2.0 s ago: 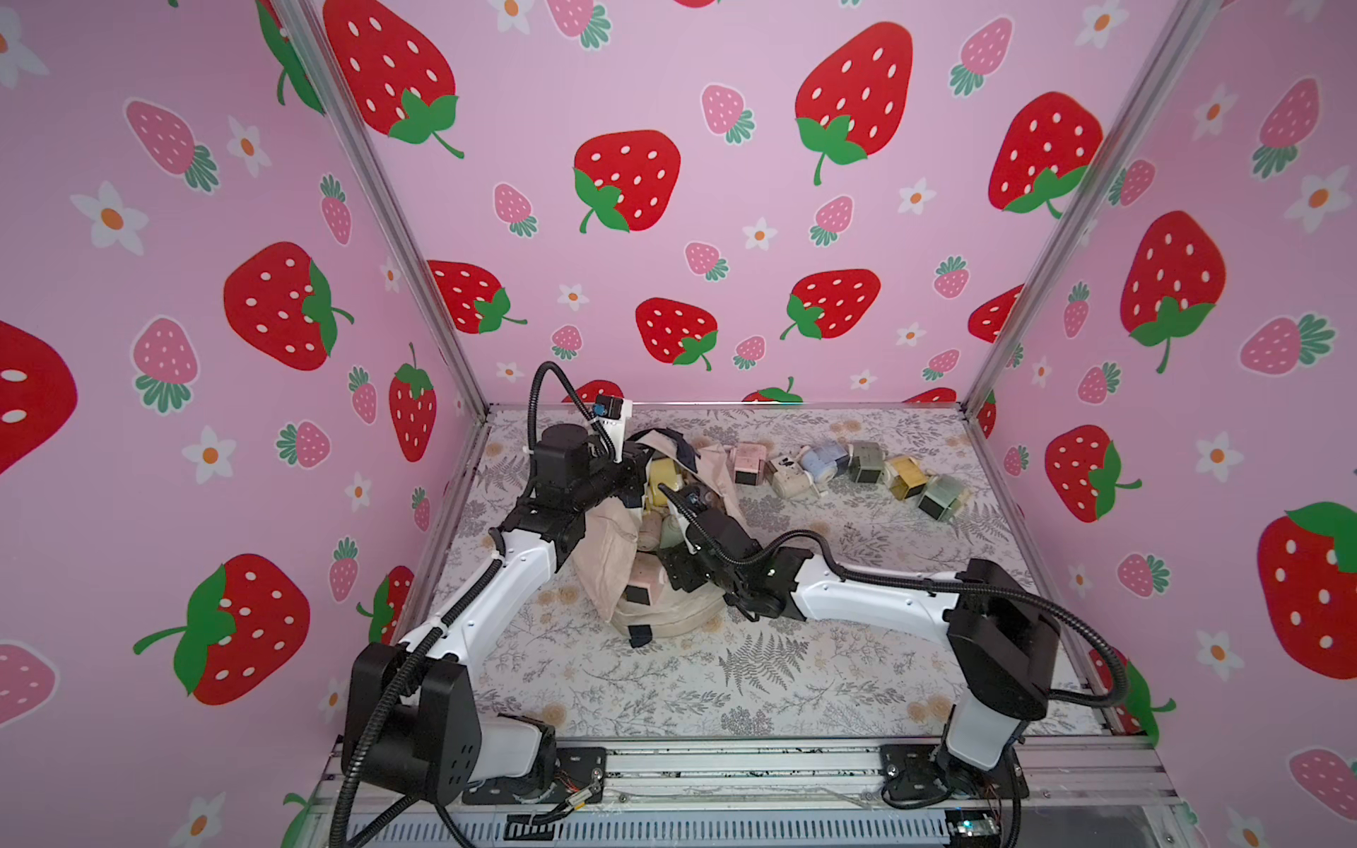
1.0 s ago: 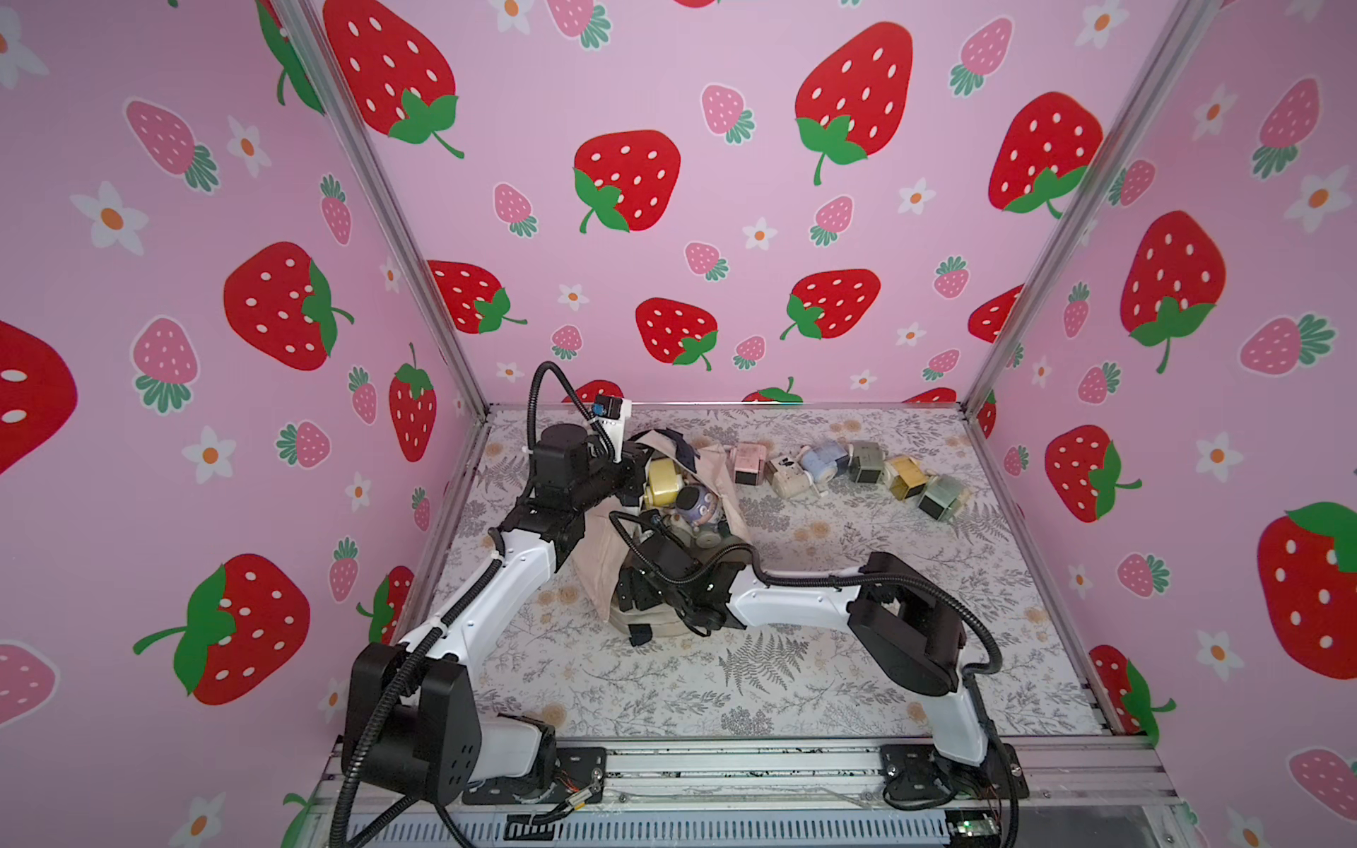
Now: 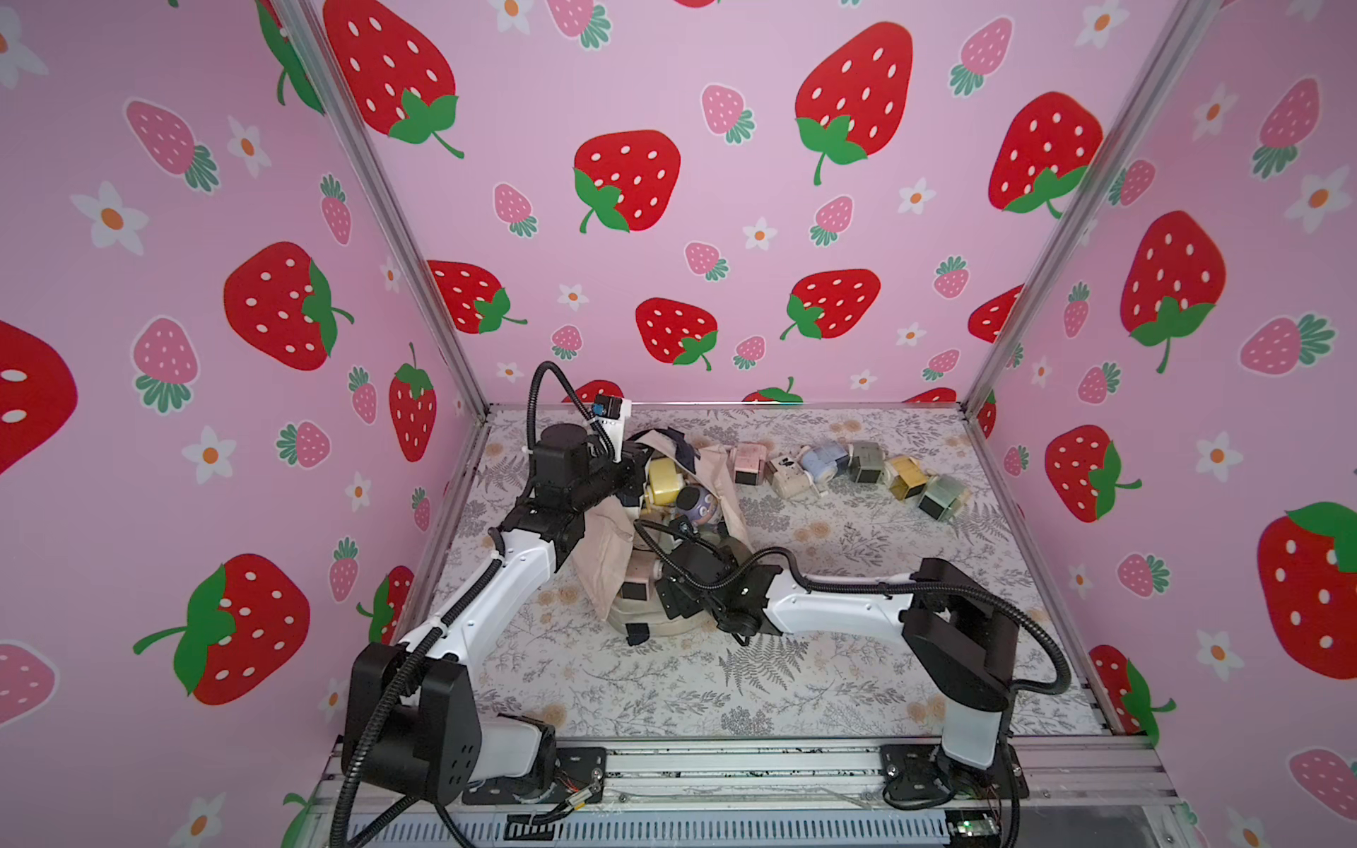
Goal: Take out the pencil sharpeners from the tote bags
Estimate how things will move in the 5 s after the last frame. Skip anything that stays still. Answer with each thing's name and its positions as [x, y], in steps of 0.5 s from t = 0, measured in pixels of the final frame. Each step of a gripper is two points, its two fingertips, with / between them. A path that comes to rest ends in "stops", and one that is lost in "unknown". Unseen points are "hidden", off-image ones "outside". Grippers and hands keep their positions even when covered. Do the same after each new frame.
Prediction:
pink pencil sharpener: [638, 575] hidden hidden hidden [662, 568] hidden hidden [670, 572] [732, 549] [809, 519] [818, 526]
robot's right gripper: [662, 583]/[708, 564] [620, 585]/[667, 565] [617, 578]/[663, 560] [663, 580]/[706, 561] [652, 586]/[696, 564] [644, 574]/[688, 556] [648, 575]/[682, 559] [658, 584]/[686, 562] [693, 588]/[717, 561] [794, 529]/[829, 517] [828, 535]/[863, 535]

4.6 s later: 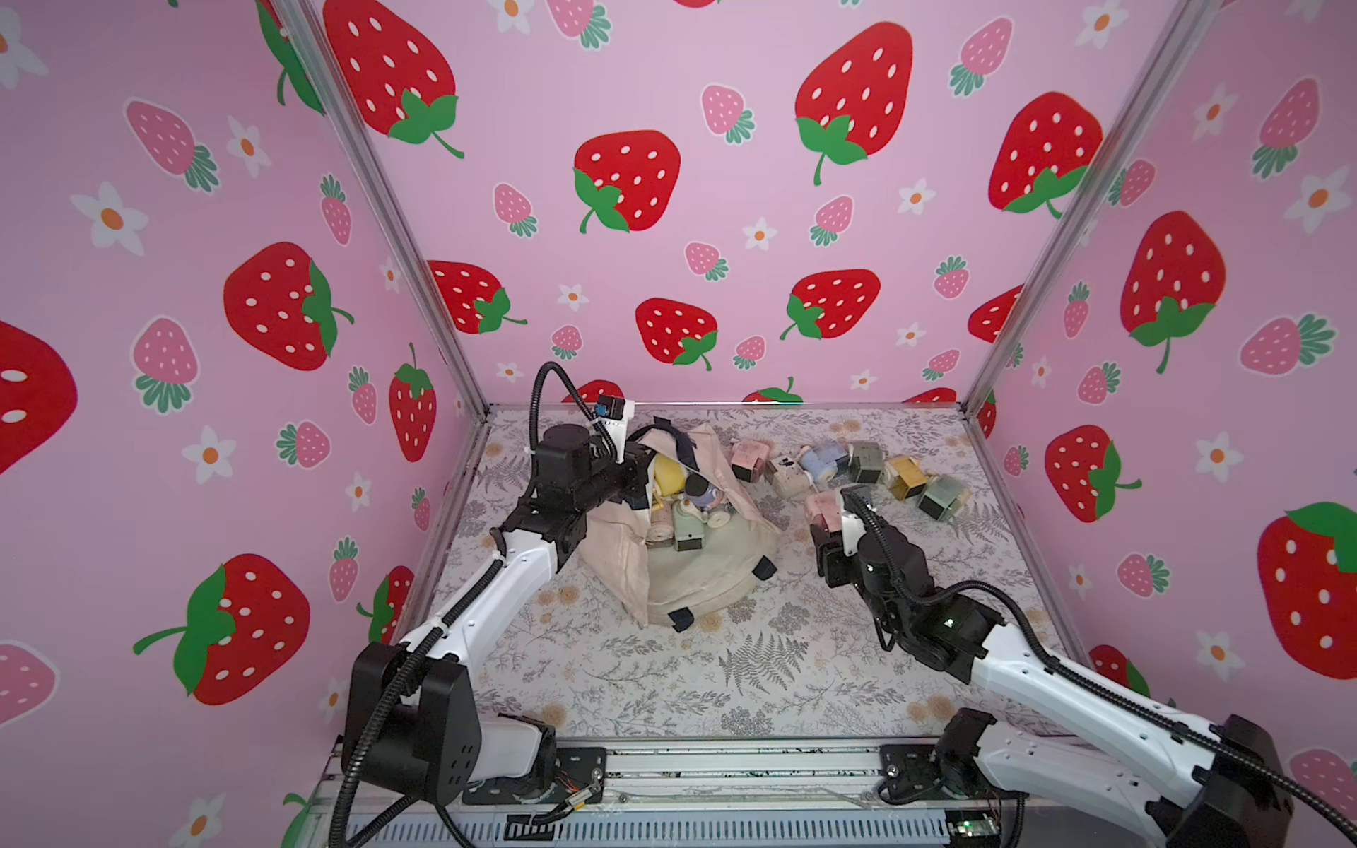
beige tote bag: [674, 530] [674, 530] [666, 535] [640, 540] stops
pink pencil sharpener: [825, 513] [816, 529] [770, 519] [728, 507] [736, 505] stops
pale green pencil sharpener: [687, 526] [687, 526] [680, 534] [653, 538] stops
purple pencil sharpener: [702, 494] [702, 494] [693, 502] [662, 501] stops
yellow pencil sharpener: [666, 477] [666, 477] [659, 484] [632, 485] stops
robot's left gripper: [655, 446]/[655, 446] [654, 446]/[654, 446] [641, 448]/[641, 448] [608, 451]/[608, 451] stops
robot's right gripper: [815, 525]/[851, 518] [819, 542]/[852, 540] [763, 534]/[792, 531] [710, 518]/[737, 511] [744, 514]/[773, 509] [730, 512]/[758, 506] [724, 513]/[767, 504] [718, 518]/[763, 501] [658, 553]/[698, 526] [642, 557]/[684, 533] [641, 552]/[682, 532]

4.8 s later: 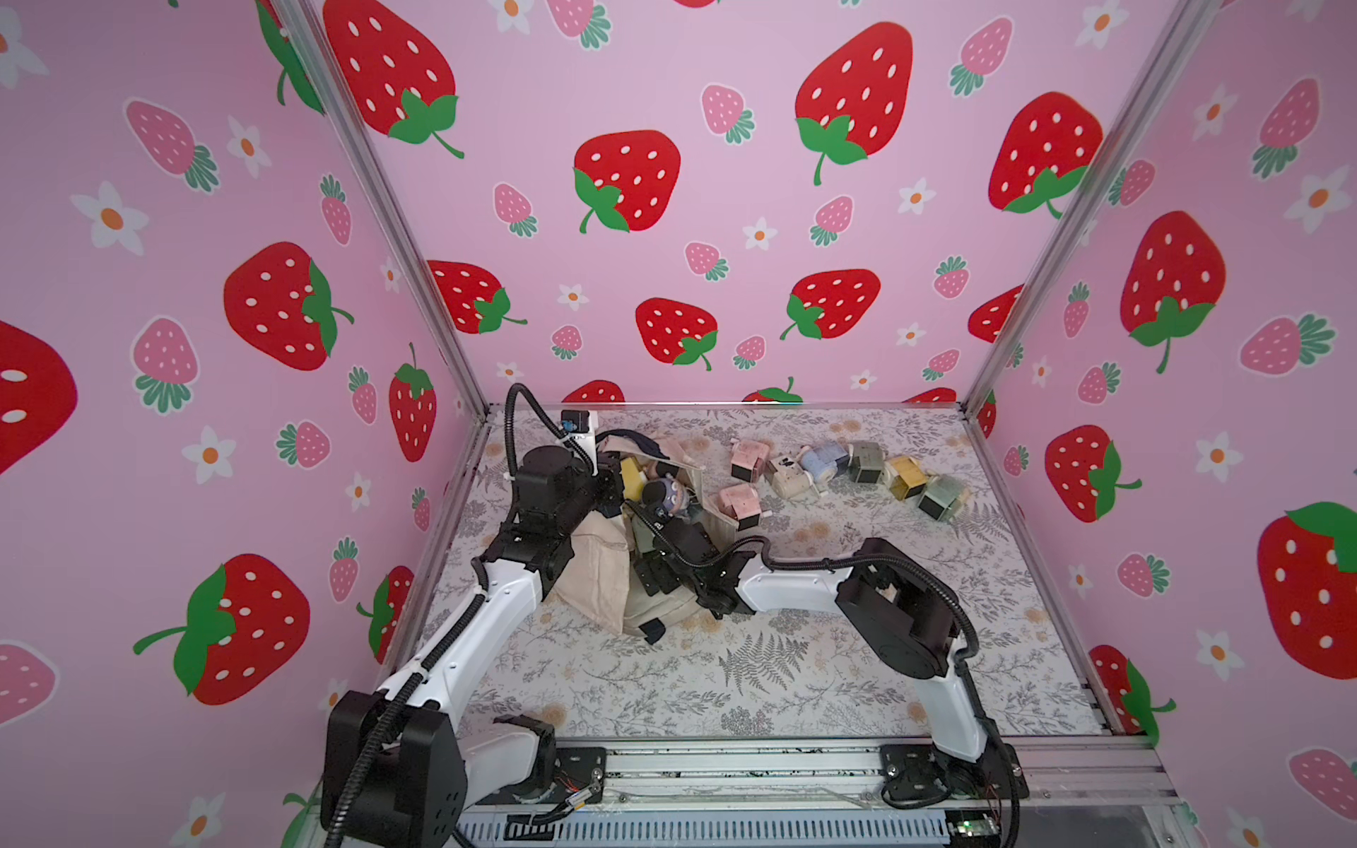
pale green pencil sharpener: [647, 541] [647, 536] [649, 535] [655, 547] [663, 552] [698, 542] [761, 519] [776, 516] [790, 512] stops
purple pencil sharpener: [657, 500] [662, 495] [664, 496] [662, 510] [662, 519] hidden [668, 545] stops
robot's right gripper: [641, 558]/[683, 536] [642, 547]/[674, 533] [650, 554]/[673, 542] [655, 573]/[675, 555] [658, 578]/[676, 556] [684, 580]/[704, 556] [751, 541]/[776, 529] [795, 536]/[822, 534] [787, 536]/[813, 535] [777, 524]/[802, 524] [769, 526]/[808, 524]

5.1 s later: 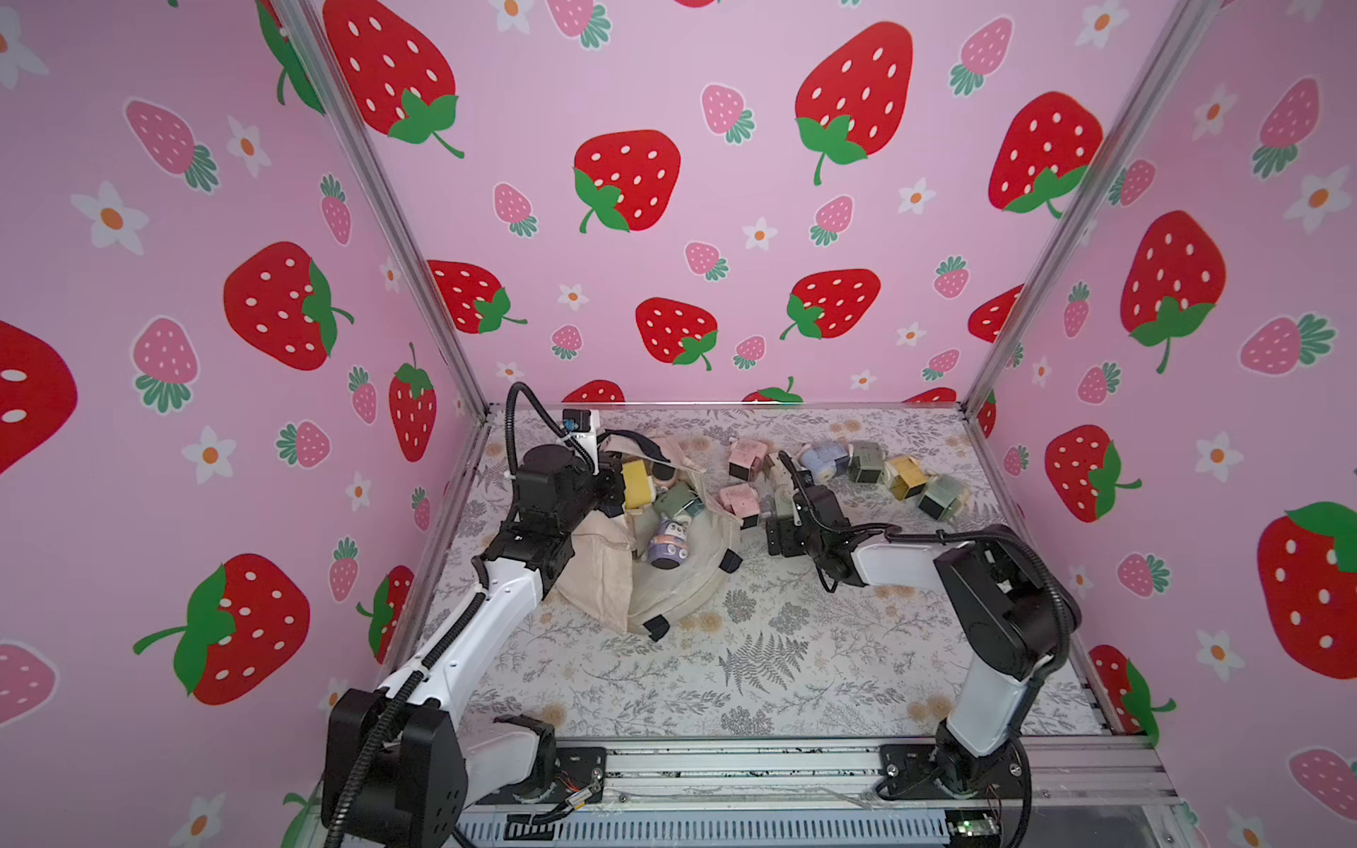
robot's right gripper: [770, 525]/[811, 523] [773, 517]/[814, 513] [701, 550]/[740, 527] [654, 561]/[696, 533] [650, 548]/[692, 526] [650, 546]/[690, 528] [646, 513]/[676, 501] [650, 517]/[672, 508] [649, 519]/[664, 512] stops

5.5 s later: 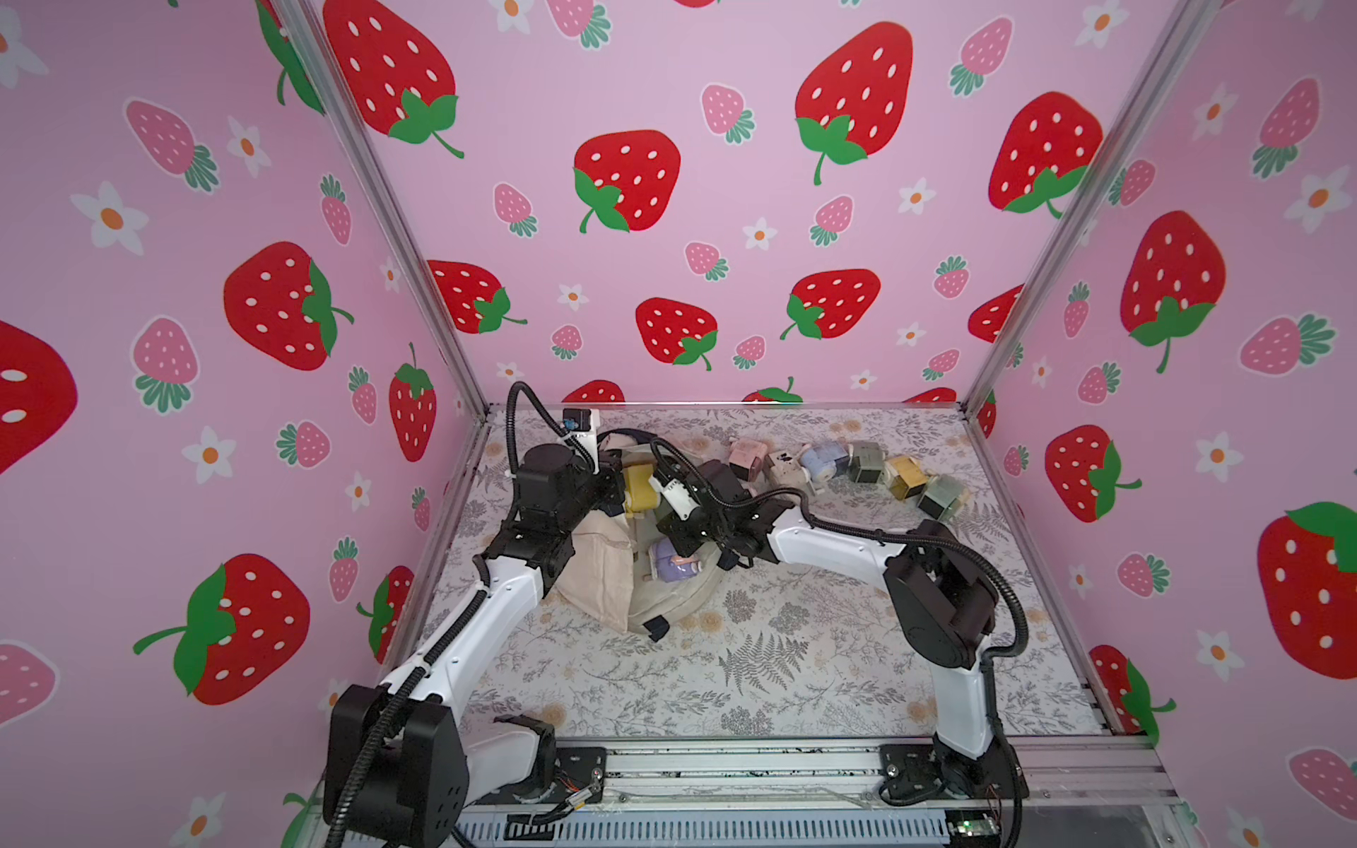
purple pencil sharpener: [676, 560] [678, 564] [683, 564] [734, 553] [814, 530] hidden hidden hidden hidden hidden hidden
robot's right gripper: [659, 526]/[661, 525] [665, 534]/[667, 532] [670, 537]/[672, 534] [726, 523]/[728, 521] [837, 492]/[841, 492] [862, 494]/[865, 494] [829, 472]/[831, 472] [813, 479]/[816, 478] [807, 490]/[809, 489] [802, 499]/[816, 496] [766, 503]/[795, 493]

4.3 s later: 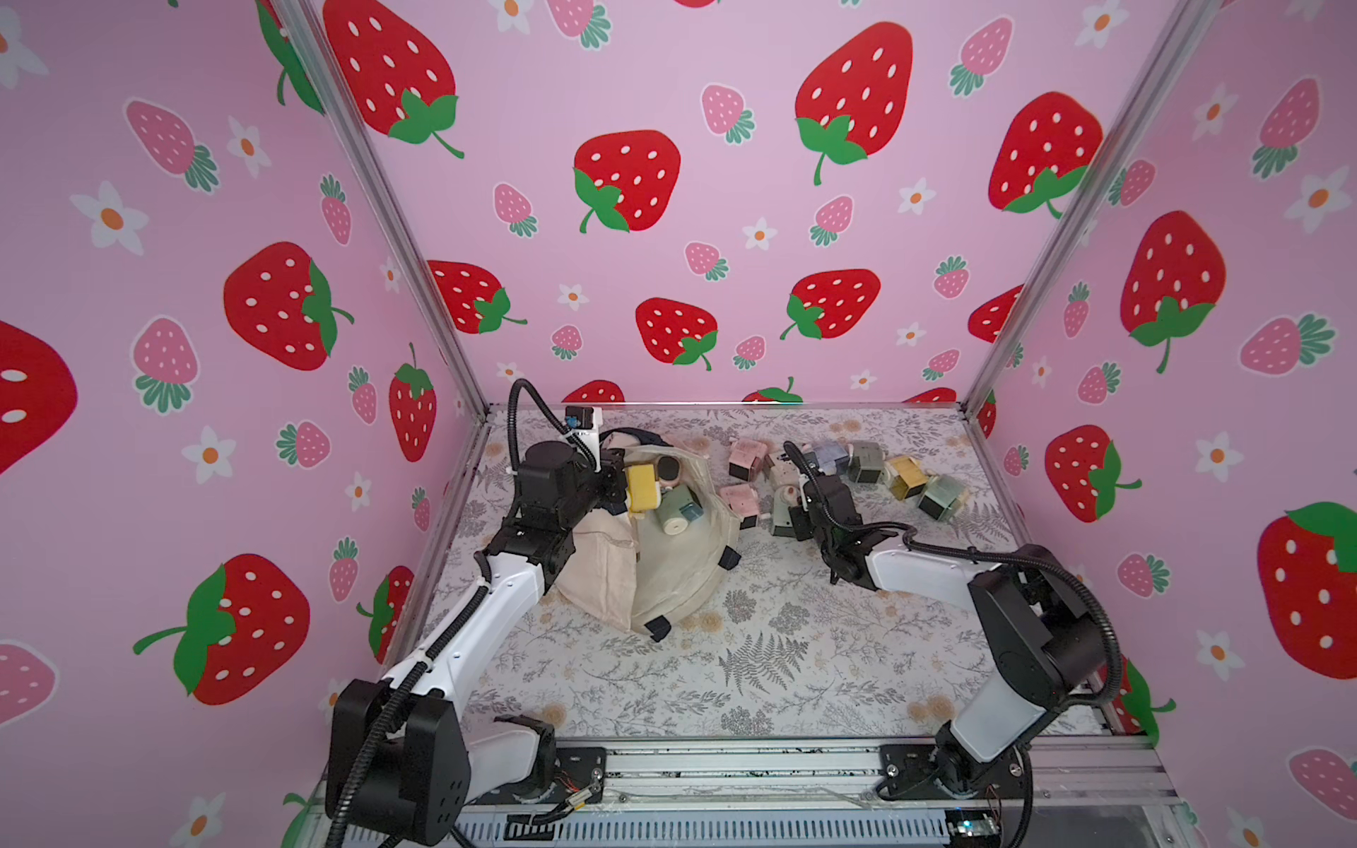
yellow pencil sharpener: [640, 488] [640, 488] [640, 488] [640, 488] [640, 488] [640, 488] [642, 488] [644, 490] [651, 508] [657, 528] [659, 536]
robot's right gripper: [804, 497]/[812, 495] [796, 494]/[815, 490] [718, 535]/[747, 514] [658, 548]/[693, 516] [657, 531]/[694, 501] [662, 524]/[698, 496] [661, 518]/[694, 496] [661, 531]/[694, 507] [665, 548]/[698, 520] [671, 549]/[706, 518] [674, 546]/[709, 515]

